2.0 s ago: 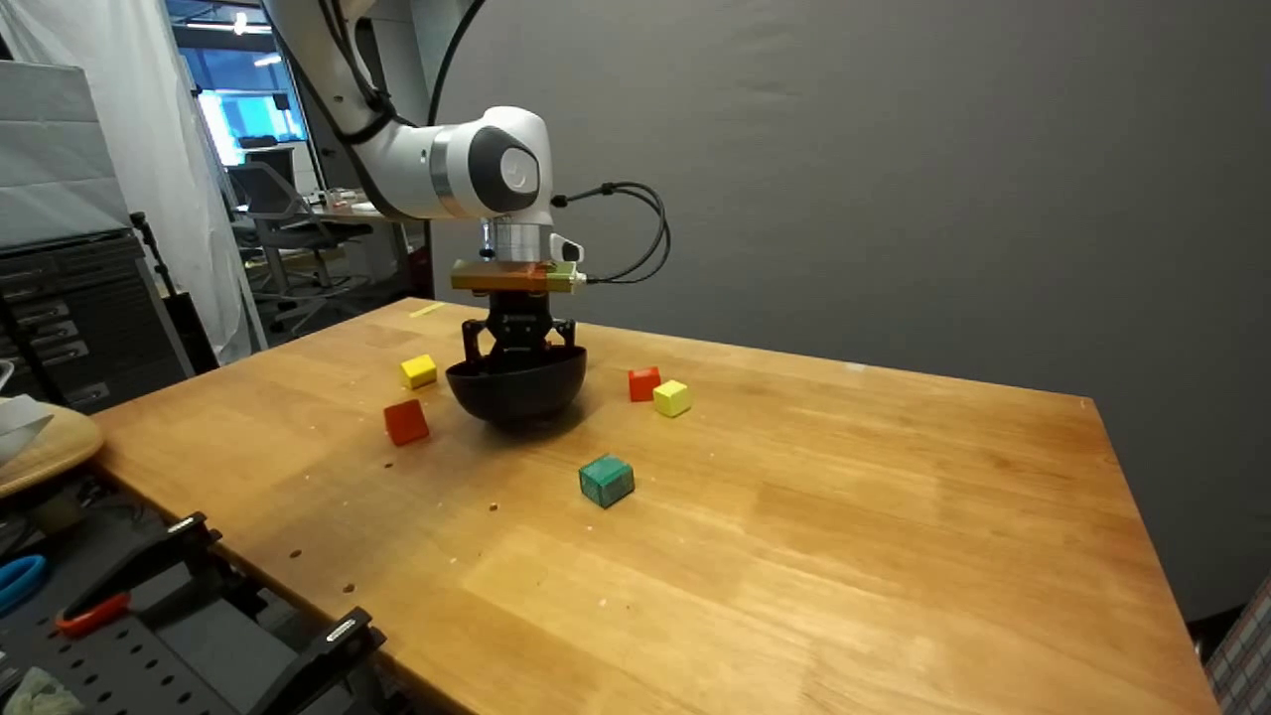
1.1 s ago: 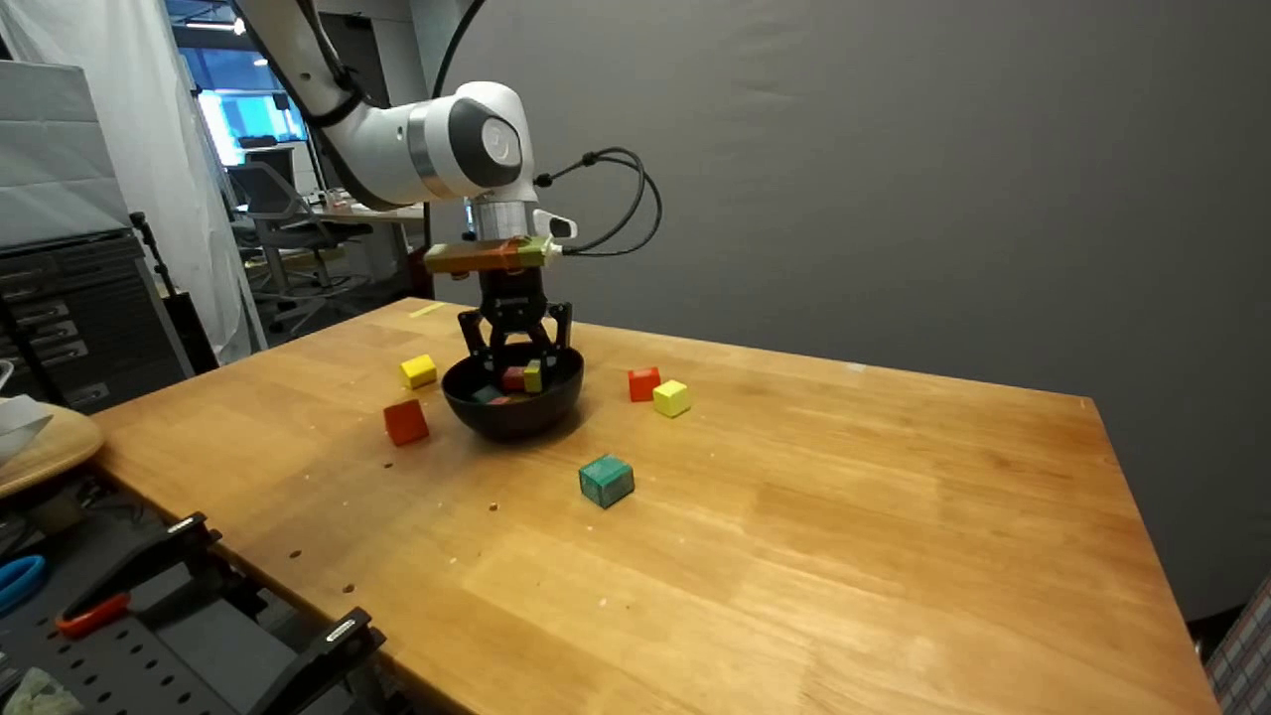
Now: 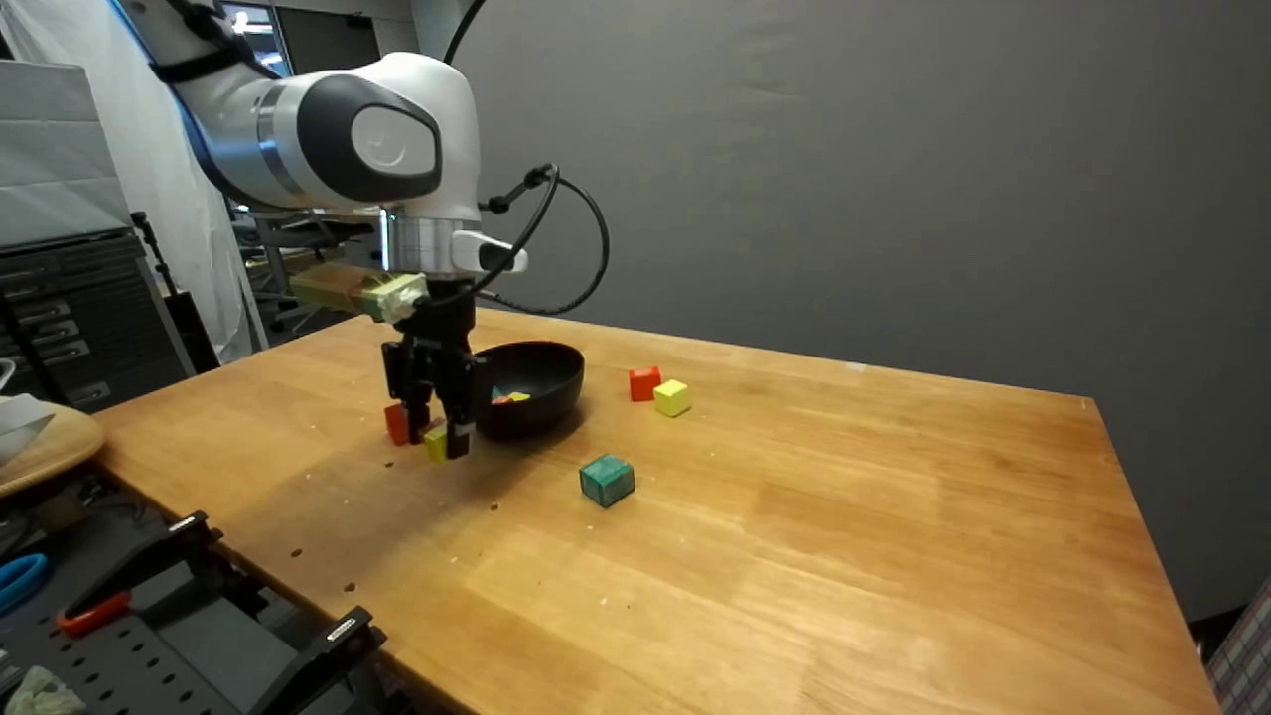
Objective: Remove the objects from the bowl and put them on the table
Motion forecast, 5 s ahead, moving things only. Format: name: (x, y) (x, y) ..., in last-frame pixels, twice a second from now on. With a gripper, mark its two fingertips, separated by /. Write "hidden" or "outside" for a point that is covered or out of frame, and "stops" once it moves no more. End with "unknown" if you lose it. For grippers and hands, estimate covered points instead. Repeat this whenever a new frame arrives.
yellow block: (441, 443) (448, 473) stops
small red block: (431, 437) (435, 467) stops
small green cube: hidden (487, 397) (487, 397) (487, 397) (487, 397) (487, 397) (485, 397) (478, 397) (470, 397) (471, 384) (489, 344)
red-orange cylinder: (500, 403) (500, 403) (500, 403) (500, 403) (500, 403) (500, 403) (499, 403) (492, 403) (485, 403) (487, 388) (507, 343)
gripper: (458, 457)/(423, 445) (457, 483)/(413, 461) (469, 425)/(416, 415) (529, 316)/(467, 323) (570, 320)/(497, 322) (558, 347)/(487, 345) (544, 363)/(478, 358) (516, 409)/(458, 401) (508, 429)/(453, 418) (505, 432)/(461, 422) (516, 409)/(475, 403)

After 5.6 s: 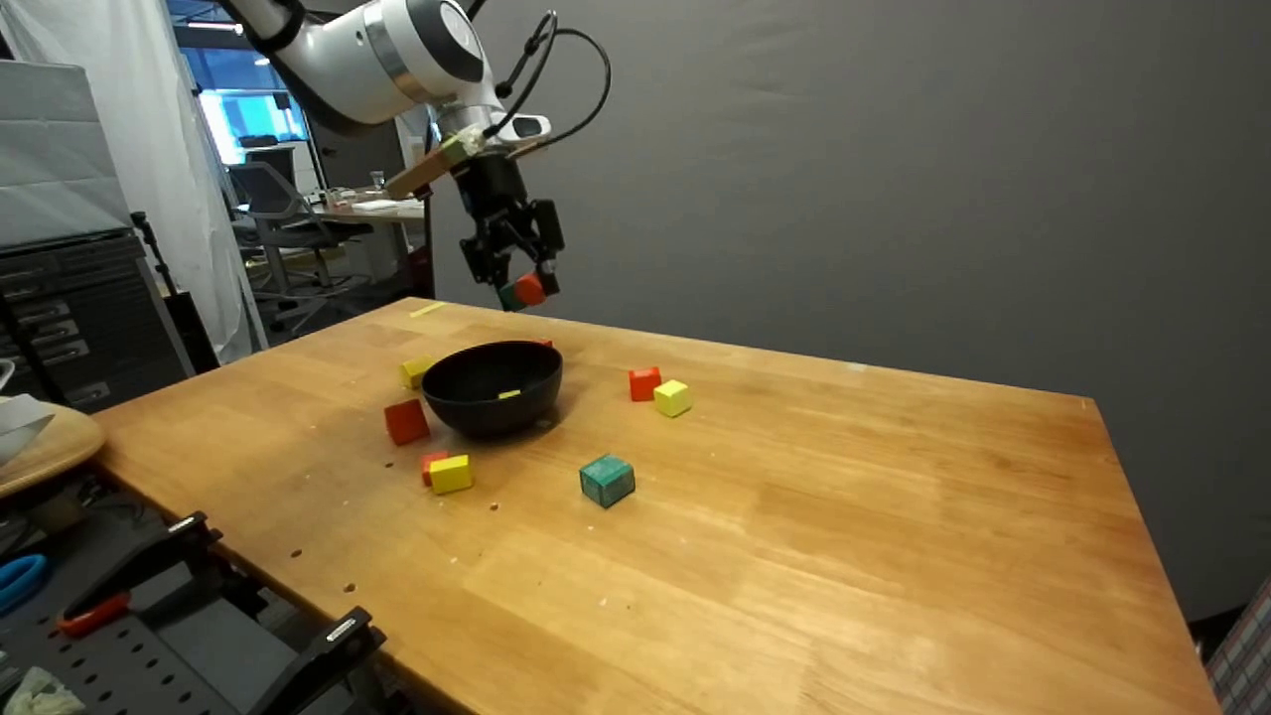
small green cube: (510, 296) (584, 252) (610, 242) (603, 281) (596, 320) (598, 342) stops
red-orange cylinder: (530, 288) (606, 242) (633, 236) (626, 277) (618, 318) (622, 332) stops
gripper: (554, 294)/(517, 310) (634, 247)/(589, 266) (653, 244)/(611, 258) (636, 279)/(595, 288) (634, 326)/(594, 333) (641, 328)/(586, 337) (617, 315)/(559, 323) (568, 345)/(504, 348) (563, 361)/(504, 358) (576, 386)/(521, 379) (564, 403)/(537, 402)

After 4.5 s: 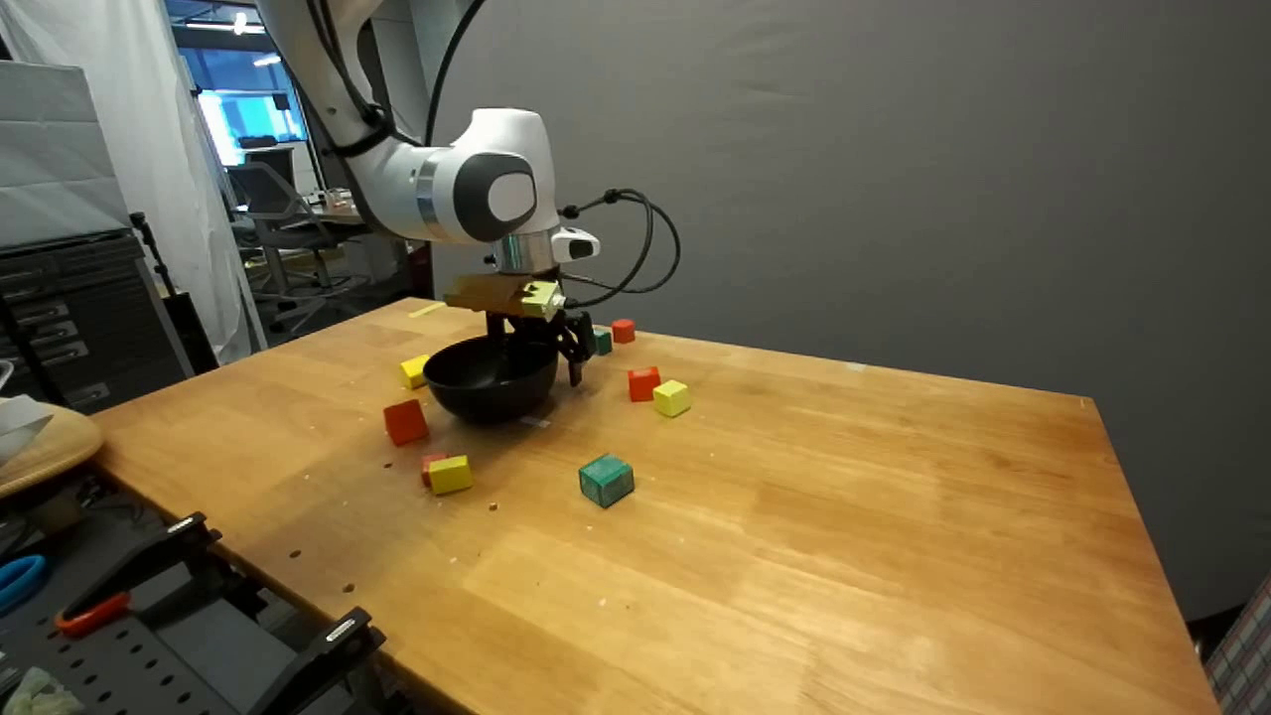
small yellow piece: hidden hidden hidden hidden hidden hidden hidden hidden hidden (483, 354) (463, 318)
gripper: (575, 384)/(520, 378) (564, 404)/(535, 402) (561, 364)/(556, 365) (551, 364)/(515, 369) (526, 359)/(463, 369) (539, 378)/(475, 382) (556, 390)/(491, 388) (521, 403)/(482, 401) (505, 401)/(481, 401) (496, 351)/(472, 356) (476, 317)/(452, 327)

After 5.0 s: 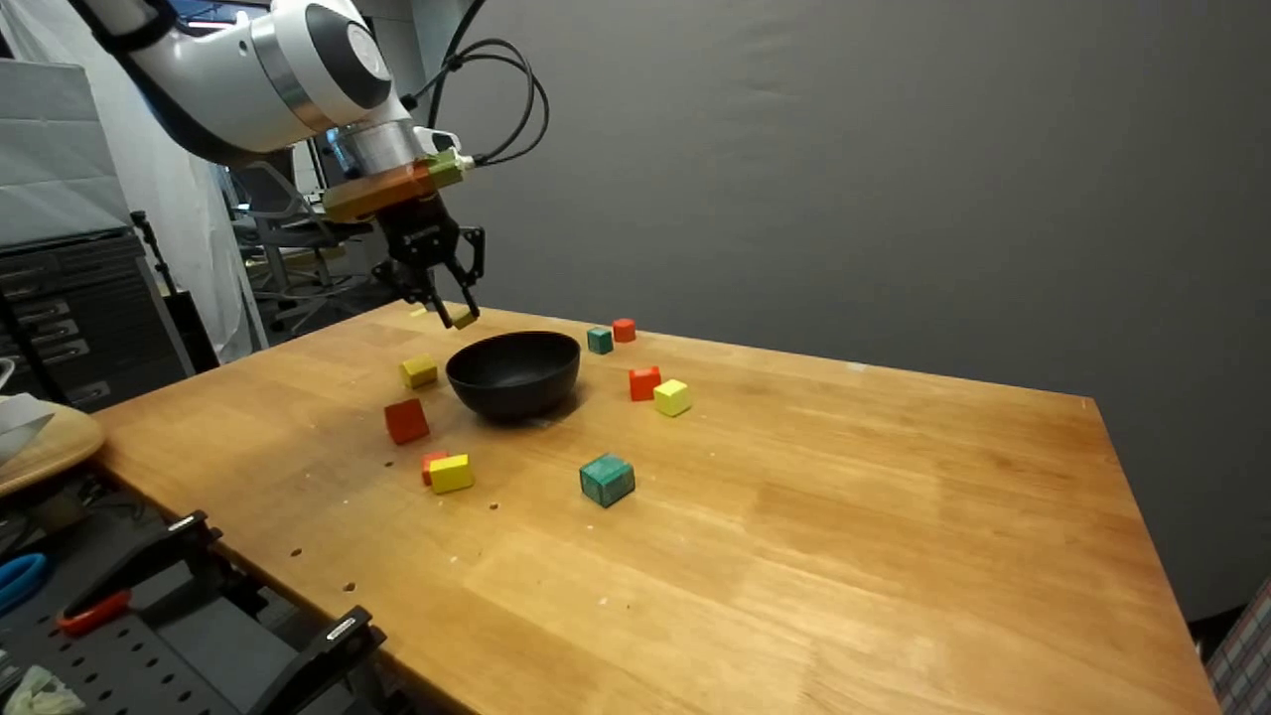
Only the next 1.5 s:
small yellow piece: (463, 318) (420, 377) (396, 394) (380, 398)
gripper: (476, 317)/(452, 327) (434, 381)/(411, 390) (408, 396)/(388, 406) (385, 393)/(336, 417)

